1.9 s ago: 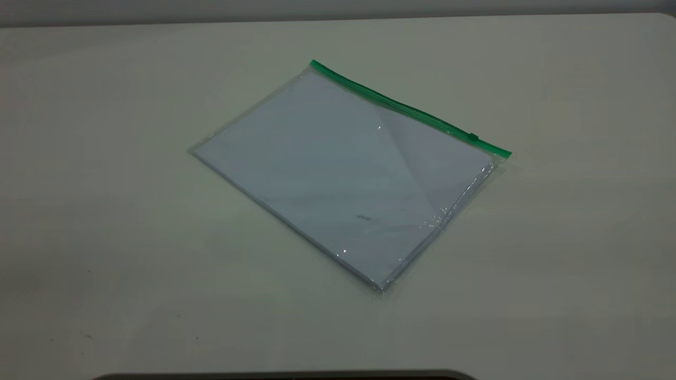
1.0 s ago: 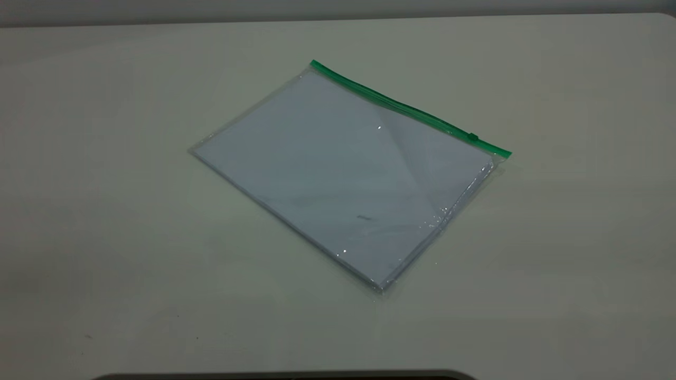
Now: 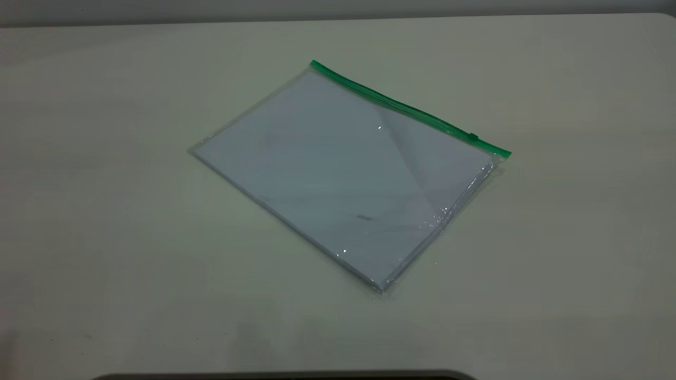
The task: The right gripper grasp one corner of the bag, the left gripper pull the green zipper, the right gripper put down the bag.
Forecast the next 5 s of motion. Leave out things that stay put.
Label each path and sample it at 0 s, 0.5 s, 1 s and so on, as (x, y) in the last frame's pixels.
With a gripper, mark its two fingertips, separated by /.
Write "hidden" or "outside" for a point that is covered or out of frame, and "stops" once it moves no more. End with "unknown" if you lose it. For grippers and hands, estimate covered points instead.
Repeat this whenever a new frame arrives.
clear document bag with green zipper: (350, 171) (350, 171) (350, 171) (350, 171) (350, 171) (350, 170) (349, 170) (346, 168) (342, 162) (337, 149) (334, 142)
robot's left gripper: outside outside outside outside outside outside outside outside outside outside outside/(346, 8)
robot's right gripper: outside outside (613, 88)/(662, 94) (520, 125)/(553, 130) (488, 167)/(516, 173) (480, 162)/(505, 166) (475, 170)/(500, 175) (442, 172)/(464, 175) (442, 157)/(444, 158) (434, 114)/(436, 115) (431, 112)/(433, 112)

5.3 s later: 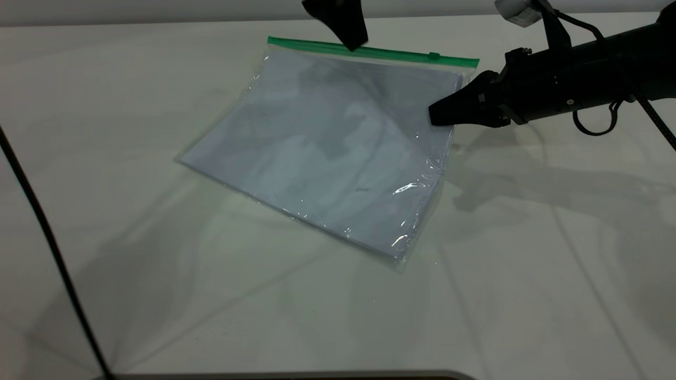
clear document bag with green zipper: (335, 141) (324, 162) (301, 166) (296, 161) (297, 160) (304, 156) (306, 155) (306, 155) (325, 152) (346, 147) (365, 144)
robot's left gripper: (347, 20)/(362, 41) (390, 32)/(390, 61) (395, 42)/(393, 72) (401, 62)/(398, 87) (398, 68)/(397, 79) (391, 63)/(390, 76) (397, 61)/(396, 73) (397, 63)/(395, 73) (398, 59)/(397, 63) (382, 49)/(382, 52) (350, 56)/(349, 60)
robot's right gripper: (433, 115)/(434, 115) (421, 140)/(422, 140) (401, 129)/(402, 128) (395, 124)/(396, 123) (396, 123)/(397, 122) (403, 113)/(404, 112) (404, 112)/(405, 111) (404, 112)/(405, 111) (420, 96)/(421, 96) (445, 66)/(445, 67) (444, 59)/(445, 59)

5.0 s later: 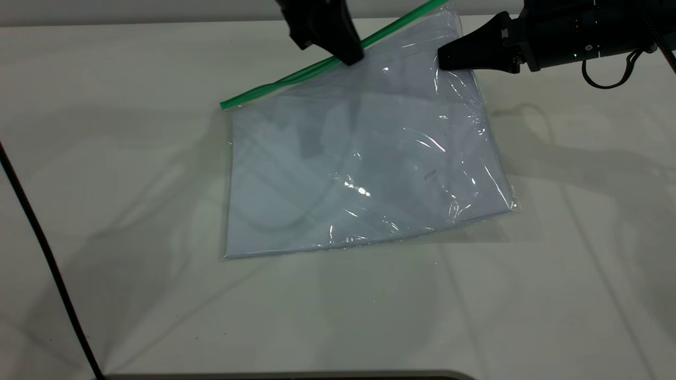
clear document bag with green zipper: (365, 144) (364, 144) (362, 144) (371, 142) (387, 139) (381, 157) (379, 162) (377, 166) stops
robot's left gripper: (353, 56)/(353, 59) (303, 77)/(303, 80) (263, 86)/(263, 89) (226, 96)/(225, 99) (209, 95)/(208, 103) (238, 69)/(246, 79) outside outside outside outside outside
robot's right gripper: (444, 59)/(445, 59) (444, 57)/(445, 58) (445, 53)/(446, 53) (446, 52)/(447, 52) (455, 50)/(456, 50) (456, 69)/(472, 74) (522, 19)/(559, 17) outside outside outside outside

